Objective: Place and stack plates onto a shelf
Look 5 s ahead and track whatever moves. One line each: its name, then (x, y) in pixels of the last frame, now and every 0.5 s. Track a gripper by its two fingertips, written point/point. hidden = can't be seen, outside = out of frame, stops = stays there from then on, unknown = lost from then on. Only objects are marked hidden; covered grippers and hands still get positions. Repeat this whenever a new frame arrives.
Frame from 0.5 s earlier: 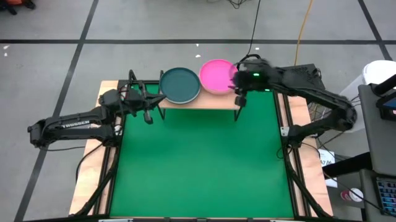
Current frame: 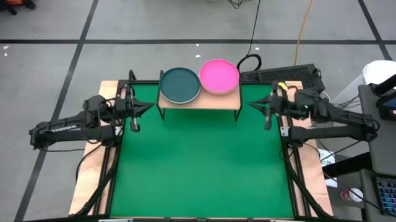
robot's left gripper: (154, 104)/(154, 104) (150, 104)/(150, 104) (147, 108)/(147, 108) (147, 112)/(147, 112) (149, 118)/(149, 118) stops
robot's right gripper: (247, 103)/(247, 102) (254, 113)/(254, 113) (258, 118)/(258, 118) (258, 122)/(258, 122) (253, 124)/(253, 124) (251, 124)/(251, 124) stops

